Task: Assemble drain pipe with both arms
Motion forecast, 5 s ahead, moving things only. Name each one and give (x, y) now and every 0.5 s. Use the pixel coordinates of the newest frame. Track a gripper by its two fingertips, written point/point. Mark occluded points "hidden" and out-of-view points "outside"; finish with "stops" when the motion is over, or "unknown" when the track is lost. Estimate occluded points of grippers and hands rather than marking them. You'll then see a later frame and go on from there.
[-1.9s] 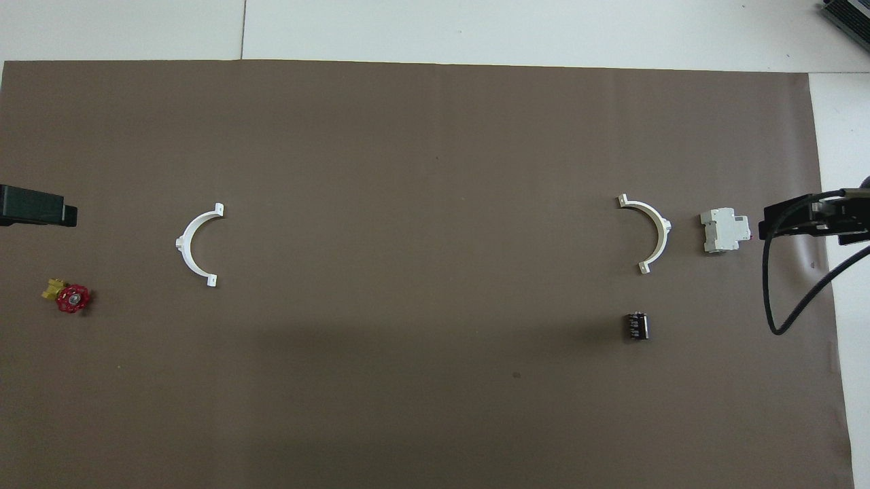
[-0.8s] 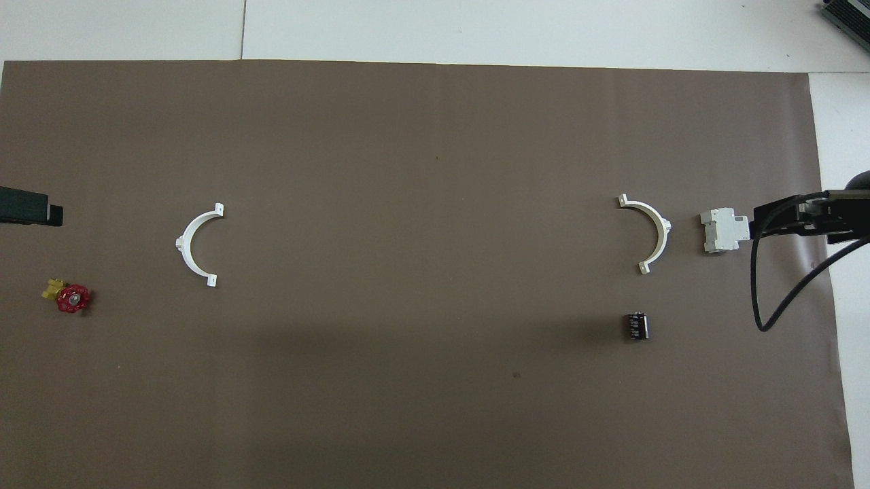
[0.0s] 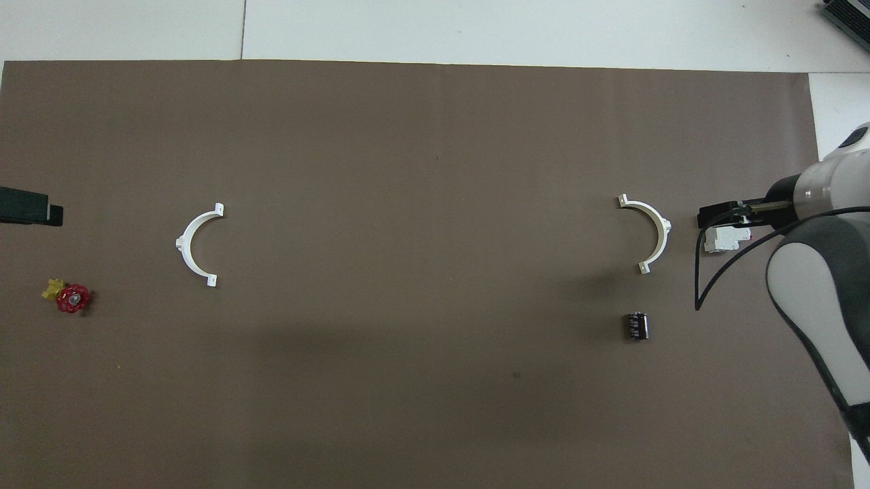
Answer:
white half-ring pipe clamp: (647, 234) (647, 234) (647, 234) (647, 232) (632, 218) (554, 216) (459, 244) (434, 255) (429, 261) stops
robot's right gripper: (754, 214)/(697, 218) (706, 207)/(658, 215) (689, 207)/(649, 221) (681, 222)/(659, 230) (665, 210)/(655, 211) (586, 215)/(575, 214) (476, 250)/(464, 249) (452, 259)/(442, 258) (451, 264)/(437, 263) (483, 253)/(434, 248) (649, 237)/(591, 230)

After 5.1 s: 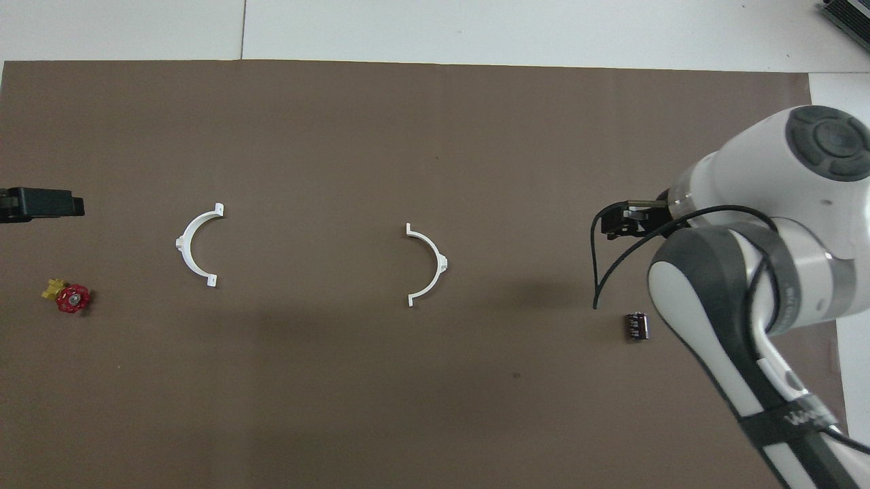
white half-ring pipe clamp: (200, 244) (200, 244) (200, 244) (200, 244) (204, 244) (212, 231) (260, 222) (349, 239) (372, 253) (382, 261) (385, 264)
robot's left gripper: (70, 204)/outside (155, 210)/(102, 226) (193, 229)/(149, 250) (201, 230)/(156, 249) (196, 233)/(162, 246) (182, 238)/(172, 241) (235, 222)/(224, 225) (341, 243)/(331, 247) (352, 257)/(343, 261) (364, 264)/(355, 267) (367, 266)/(357, 269)
robot's right gripper: (699, 238)/(640, 233) (827, 240)/(761, 234) outside/(835, 231) outside/(818, 243) outside/(796, 246) stops

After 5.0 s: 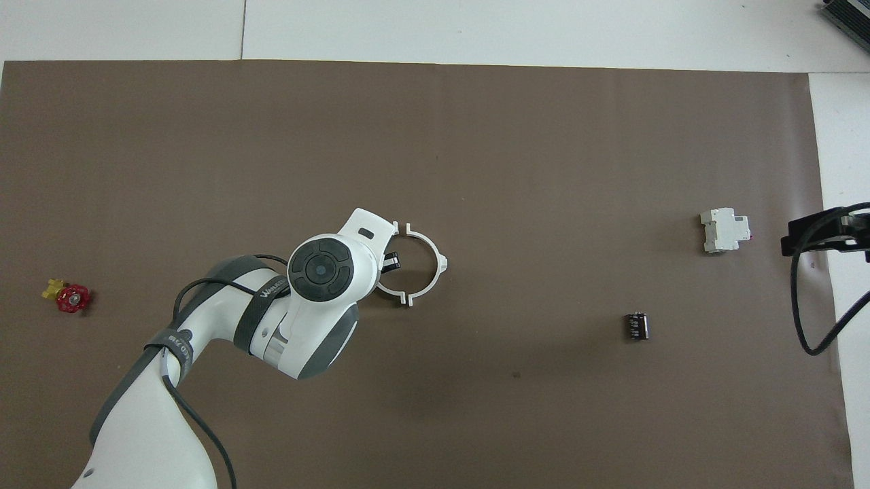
robot's left gripper: (367, 266)/(357, 269) (370, 268)/(360, 271) (375, 270)/(365, 273) (380, 269)/(363, 274) (392, 264)/(346, 278) (314, 233)/(262, 245) (175, 225)/(114, 231) (97, 230)/(31, 233) (63, 251)/outside (40, 259)/outside (27, 250)/outside

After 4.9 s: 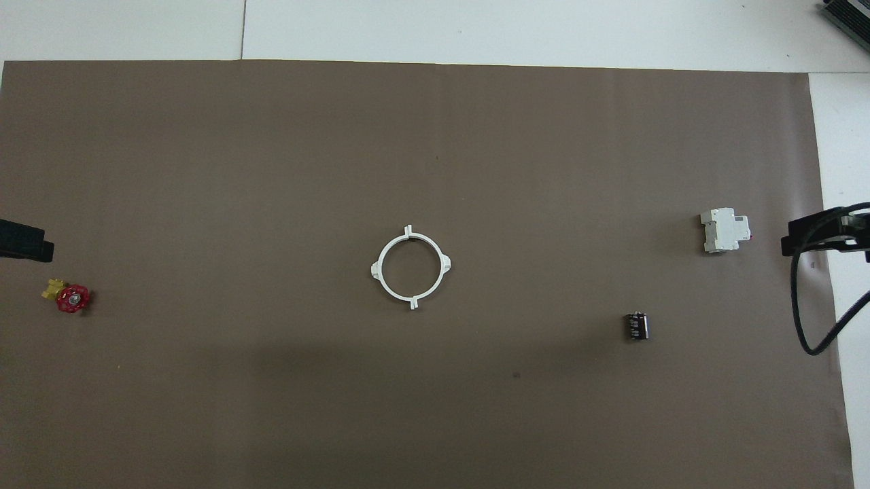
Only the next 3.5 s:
robot's left gripper: (28, 254)/outside (32, 236)/outside (38, 236)/outside (70, 234)/outside (60, 231)/outside (50, 215)/outside (89, 218)/(5, 210) (84, 218)/outside

